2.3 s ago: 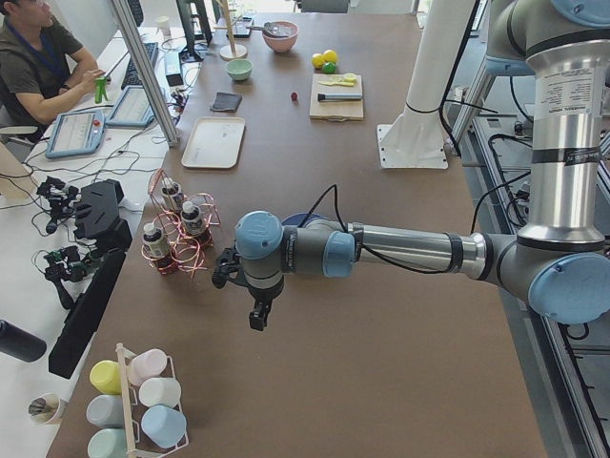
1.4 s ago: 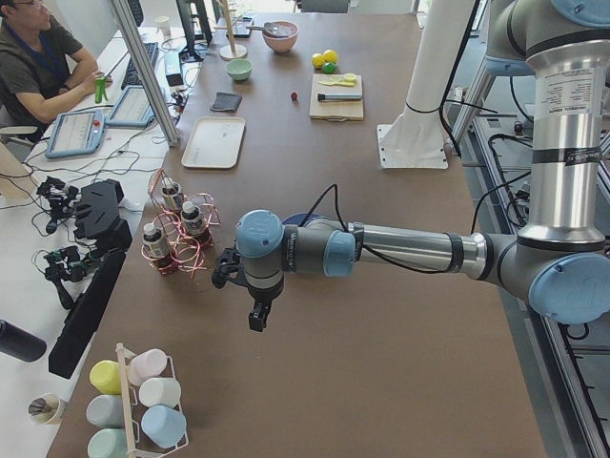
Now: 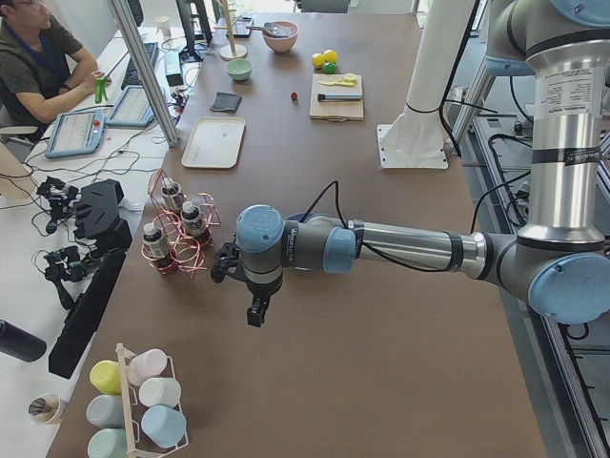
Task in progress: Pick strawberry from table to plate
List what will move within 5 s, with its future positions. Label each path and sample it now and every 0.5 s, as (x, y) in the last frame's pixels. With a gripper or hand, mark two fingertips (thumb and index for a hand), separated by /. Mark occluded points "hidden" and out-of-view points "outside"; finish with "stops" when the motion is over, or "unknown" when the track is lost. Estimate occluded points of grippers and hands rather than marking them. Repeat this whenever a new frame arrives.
robot's left gripper: (260, 320)/(273, 287) (257, 318)/(270, 286) (257, 317)/(270, 285) (258, 316)/(270, 284) (259, 314)/(269, 282) (265, 293)/(272, 264) (284, 278)/(288, 253) (297, 282)/(301, 259) (298, 282)/(301, 263) (299, 277)/(301, 266) (304, 263)/(305, 261)

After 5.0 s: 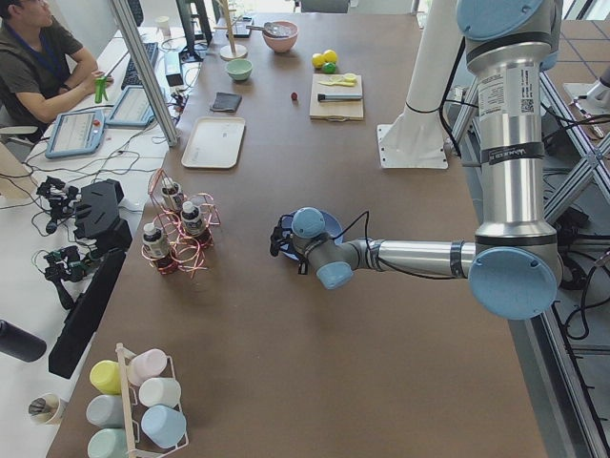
blue plate: (311, 236) (306, 200) (301, 164) (304, 151) (310, 147) (316, 143) stops
human hand on the right: (65, 89)/(59, 94) (65, 89)/(59, 94) (65, 89)/(59, 94) (80, 79)/(77, 82) (101, 65)/(103, 66) (122, 52)/(129, 50) (103, 63)/(106, 63) (78, 78)/(76, 81) (71, 82)/(68, 86) (110, 58)/(114, 58) (124, 48)/(132, 46)
robot's left gripper: (304, 263)/(305, 261) (298, 227)/(298, 226) (298, 185)/(298, 184) (310, 167)/(310, 166) (320, 162)/(320, 161) (321, 162)/(321, 161) (318, 164)/(317, 161) (315, 169)/(313, 155) (315, 168)/(313, 154) (313, 167)/(311, 153) (301, 170)/(300, 156)
robot's right gripper: (299, 9)/(295, 3) (294, 13)/(291, 8) (289, 30)/(286, 24) (289, 48)/(287, 41) (291, 61)/(289, 54) (294, 77)/(291, 69) (295, 93)/(293, 84) (297, 99)/(294, 90) (297, 100)/(295, 94) (295, 99)/(294, 96) (291, 100)/(291, 97)

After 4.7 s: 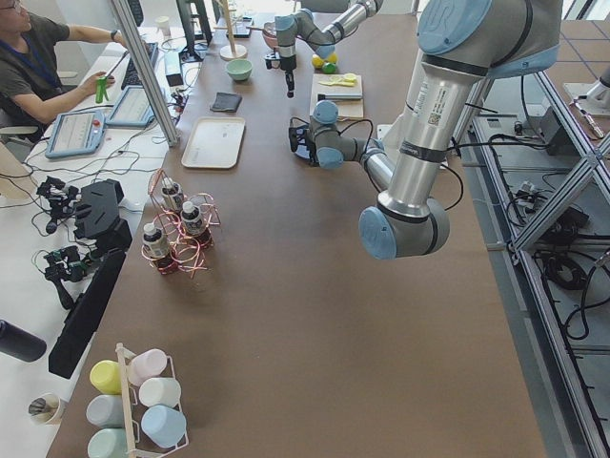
red strawberry: (290, 94) (294, 105) (301, 117) (309, 127) (316, 137) stops
human hand on the right: (127, 48)/(134, 46) (122, 49)/(129, 47) (91, 42)/(99, 37) (62, 34)/(64, 26) (33, 25)/(28, 16) (51, 31)/(49, 22) (89, 43)/(92, 36) (122, 52)/(130, 48) (132, 51)/(141, 48) (136, 49)/(145, 46) (139, 49)/(148, 44)
robot's left gripper: (311, 166)/(309, 152) (292, 181)/(293, 167) (276, 216)/(280, 199) (272, 239)/(277, 220) (271, 240)/(276, 221) (272, 239)/(277, 219) (272, 238)/(278, 219) (269, 239)/(274, 219) (255, 256)/(261, 234) (256, 282)/(264, 258) (254, 298)/(262, 267)
robot's right gripper: (292, 98)/(292, 95) (293, 105)/(293, 102) (303, 121)/(303, 118) (315, 136)/(315, 133) (319, 143)/(319, 140) (320, 144)/(320, 140) (319, 144)/(319, 138) (303, 120)/(305, 111) (282, 61)/(282, 55) (290, 27)/(287, 21) (299, 12)/(295, 6)

